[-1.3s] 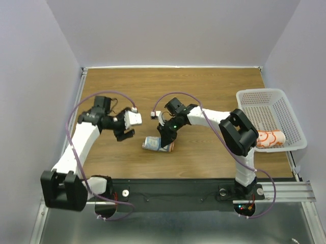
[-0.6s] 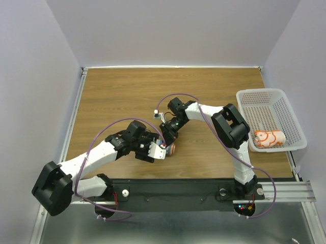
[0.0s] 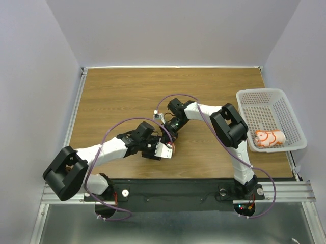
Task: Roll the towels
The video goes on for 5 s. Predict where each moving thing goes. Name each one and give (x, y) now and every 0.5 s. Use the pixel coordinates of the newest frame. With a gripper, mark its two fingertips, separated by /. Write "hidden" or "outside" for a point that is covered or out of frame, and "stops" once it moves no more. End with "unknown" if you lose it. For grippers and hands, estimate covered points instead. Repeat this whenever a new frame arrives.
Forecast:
blue patterned rolled towel: (160, 147) hidden (162, 144) (163, 148) (161, 151) (159, 153) (160, 153) (163, 153) (188, 133) (241, 86) (266, 115)
robot's left gripper: (157, 143)/(155, 153) (160, 145)/(158, 152) (160, 144)/(160, 149) (161, 146)/(161, 150) (159, 150)/(158, 152) (157, 152)/(157, 153) (157, 152)/(157, 153) (151, 136)/(151, 141) (131, 95)/(138, 106) (134, 98)/(141, 108) (134, 103)/(141, 113)
robot's right gripper: (164, 149)/(164, 149) (176, 129)/(179, 126) (191, 123)/(197, 108) (180, 146)/(182, 130) (165, 158)/(166, 140) (162, 157)/(164, 141) (163, 158)/(164, 146) (167, 155)/(167, 151) (182, 131)/(185, 128) (240, 86)/(244, 89) (261, 117)/(263, 121)

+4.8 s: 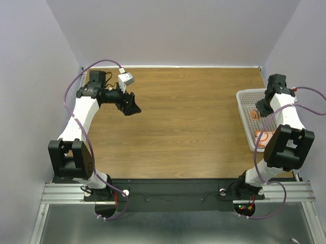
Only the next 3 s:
blue patterned rolled towel: (265, 112) (268, 121) (269, 127) (269, 126) stops
robot's left gripper: (134, 101)/(141, 111) (135, 103)/(142, 113) (135, 105)/(142, 115) (135, 106)/(141, 116) (135, 108)/(141, 118) (136, 107)/(142, 116) (123, 100)/(135, 107)
robot's right gripper: (260, 112)/(263, 116) (266, 122)/(267, 126) (266, 127)/(268, 132) (265, 124)/(270, 136) (266, 118)/(272, 131) (257, 89)/(269, 103) (192, 106)/(207, 104)

